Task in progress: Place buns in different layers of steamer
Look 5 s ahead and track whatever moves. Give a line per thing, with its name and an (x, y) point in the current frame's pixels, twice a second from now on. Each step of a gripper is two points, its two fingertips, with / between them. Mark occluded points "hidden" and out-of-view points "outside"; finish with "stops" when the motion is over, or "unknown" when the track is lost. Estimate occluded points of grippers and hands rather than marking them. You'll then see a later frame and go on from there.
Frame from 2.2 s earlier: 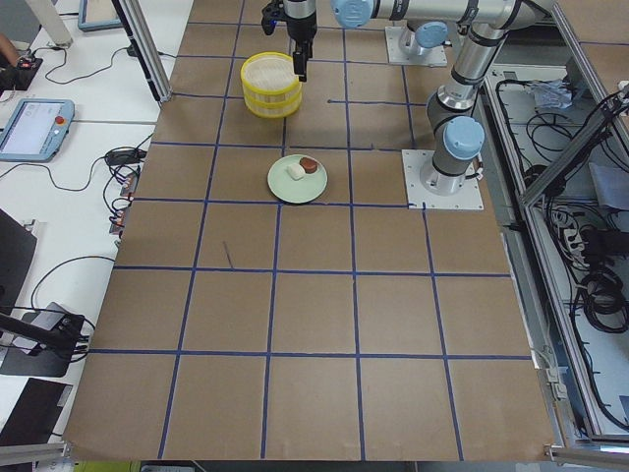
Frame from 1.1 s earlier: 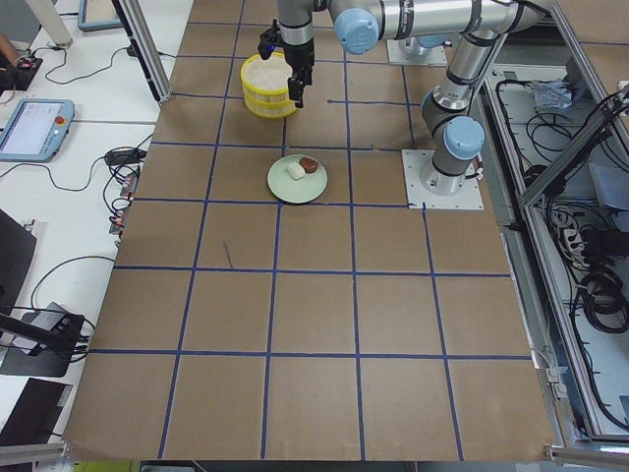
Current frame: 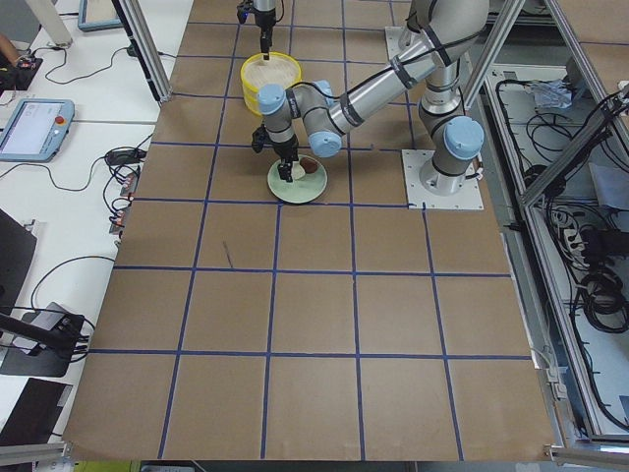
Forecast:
yellow steamer layer: (271, 78) (271, 78) (277, 62) (285, 37) (294, 12) (295, 0) (290, 1) (280, 23) (265, 60) (262, 74) (264, 75)
right gripper: (289, 182)/(285, 173) (291, 178)/(289, 171) (287, 158)/(285, 151) (278, 127)/(277, 121) (269, 96)/(269, 90) (263, 88)/(263, 81) (259, 99)/(260, 91) (269, 125)/(270, 116) (289, 162)/(290, 153) (298, 174)/(299, 166) (302, 173)/(302, 166)

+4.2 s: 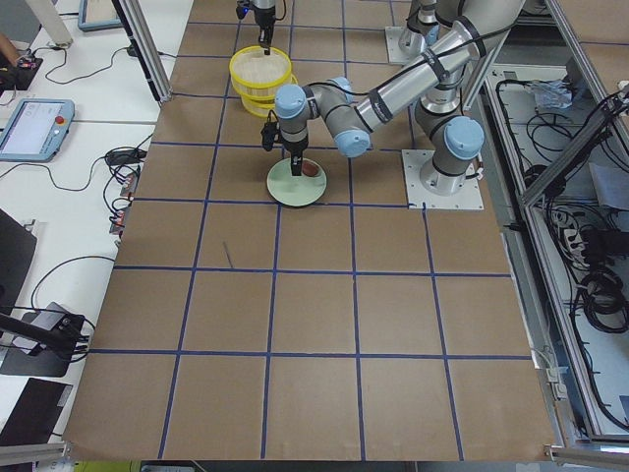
brown bun: (309, 168) (309, 168) (309, 168) (303, 163) (293, 149) (285, 120) (278, 75) (275, 74) (272, 79) stops
right gripper: (296, 175)/(297, 166) (299, 174)/(300, 166) (303, 173)/(303, 165) (300, 166)/(300, 160) (291, 151)/(291, 145) (283, 122)/(283, 116) (279, 77)/(278, 71) (275, 74)/(274, 68) (272, 77)/(271, 70) (272, 79)/(271, 72) (287, 81)/(286, 73)
left gripper: (267, 54)/(266, 49) (269, 56)/(268, 51) (271, 58)/(270, 53) (273, 59)/(272, 54) (274, 53)/(272, 46) (273, 38)/(271, 31) outside outside outside outside outside

